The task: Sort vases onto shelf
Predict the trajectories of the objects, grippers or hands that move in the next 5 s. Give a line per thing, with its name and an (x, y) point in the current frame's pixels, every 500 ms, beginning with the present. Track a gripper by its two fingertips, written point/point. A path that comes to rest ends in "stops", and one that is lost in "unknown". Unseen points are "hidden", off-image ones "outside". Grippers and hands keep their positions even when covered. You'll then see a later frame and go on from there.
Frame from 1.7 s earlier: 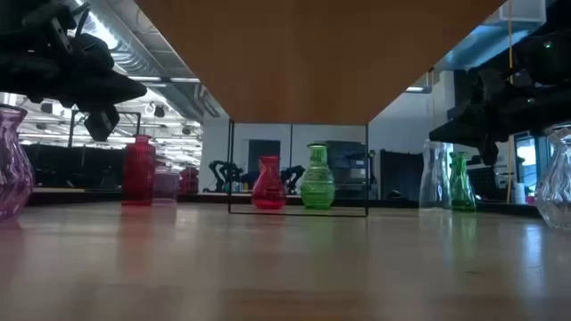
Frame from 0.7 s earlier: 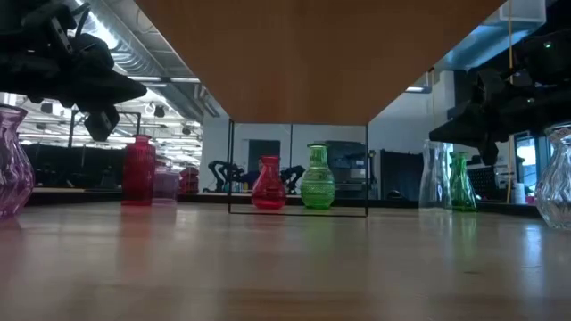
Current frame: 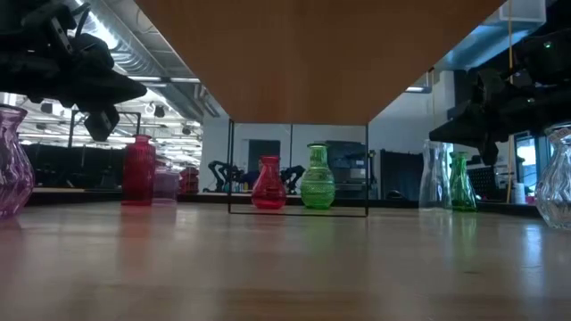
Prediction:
robot's left gripper: (144, 92)/(144, 92) (144, 92)/(144, 92) (154, 95)/(154, 95) (157, 94)/(157, 94) outside outside (138, 62)/(149, 57) (140, 104)/(158, 96) (138, 126)/(154, 122) (125, 142)/(143, 137) (137, 143)/(155, 137)
robot's right gripper: (424, 137)/(424, 137) (424, 138)/(424, 138) (421, 124)/(421, 124) (423, 72)/(423, 72) outside outside outside outside outside stops

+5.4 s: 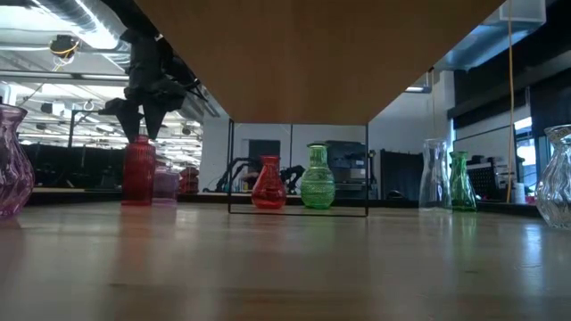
robot's left gripper: (134, 143)/(153, 138) (136, 142)/(149, 139) (138, 142)/(147, 140) (127, 126)/(136, 121) (165, 56)/(173, 44) outside outside (256, 14)/outside (259, 21)/(264, 6) (257, 25)/(263, 5) (252, 21)/outside

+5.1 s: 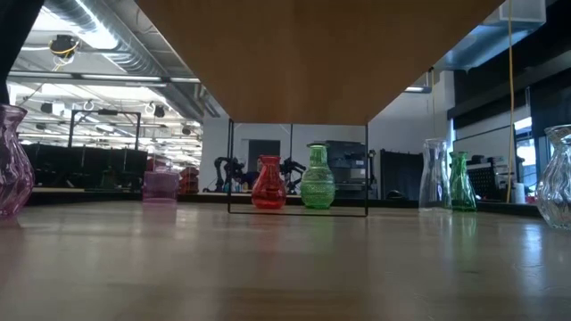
robot's left gripper: (248, 14)/outside (197, 15)/(199, 7) (174, 34)/(175, 33) (166, 52)/(167, 52) (169, 53)/(170, 52) (178, 50)/(178, 50) (181, 48)/(181, 48) (181, 48)/(181, 47) (190, 40)/(190, 40) (198, 41)/(198, 40) (200, 41)/(200, 41)
robot's right gripper: outside outside outside (305, 10)/(305, 19) (319, 81)/(327, 88) (318, 113)/(325, 119) (317, 129)/(327, 135) (317, 127)/(327, 133) (324, 108)/(332, 115) (313, 123)/(323, 129) (317, 127)/(324, 130)

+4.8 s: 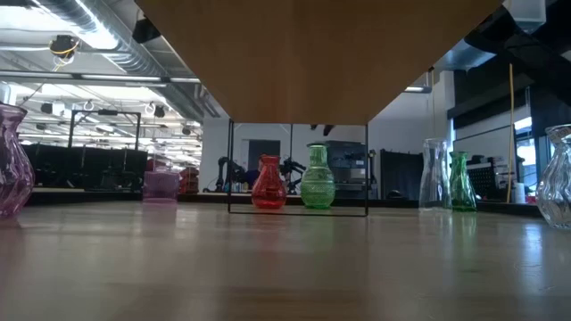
robot's left gripper: (200, 42)/(200, 41) (218, 38)/(218, 37) (256, 88)/(256, 88) (266, 92)/(266, 92) (267, 102)/(267, 102) (268, 100)/(268, 100) (271, 107)/(271, 107) (276, 115)/(276, 115) (276, 111)/(276, 111) (276, 109)/(276, 109) (275, 105)/(275, 105)
robot's right gripper: (310, 126)/(320, 131) (317, 111)/(323, 115) (329, 78)/(333, 83) (340, 91)/(344, 97) (334, 119)/(338, 125) (323, 128)/(327, 135) (319, 138)/(324, 144) (315, 135)/(320, 142) (306, 143)/(312, 149) (308, 147)/(308, 147) (319, 145)/(319, 145)

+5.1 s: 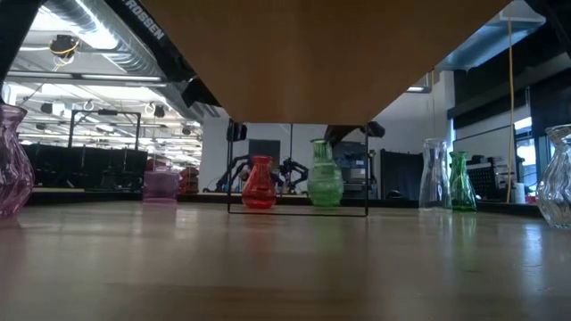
robot's left gripper: (273, 103)/(273, 103) (248, 71)/(248, 71) (221, 45)/(221, 45) (207, 47)/(207, 47) (207, 49)/(207, 49) (209, 46)/(209, 46) (210, 45)/(210, 45) (207, 47)/(207, 47) stops
robot's right gripper: (322, 141)/(322, 141) (321, 88)/(321, 88) (329, 60)/(329, 60) (342, 7)/(342, 7) outside outside outside outside outside outside outside

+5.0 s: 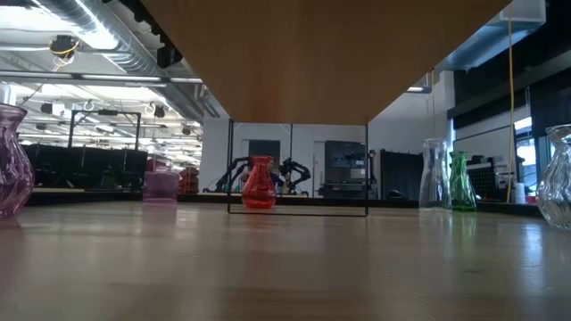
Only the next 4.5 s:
robot's left gripper: (207, 49)/(207, 49) (232, 86)/(232, 86) (236, 124)/(243, 113) (238, 144)/(247, 134) (240, 156)/(249, 143) (247, 159)/(257, 147) (248, 161)/(259, 150) (253, 169)/(261, 162) (255, 168)/(257, 166) (247, 155)/(248, 153)

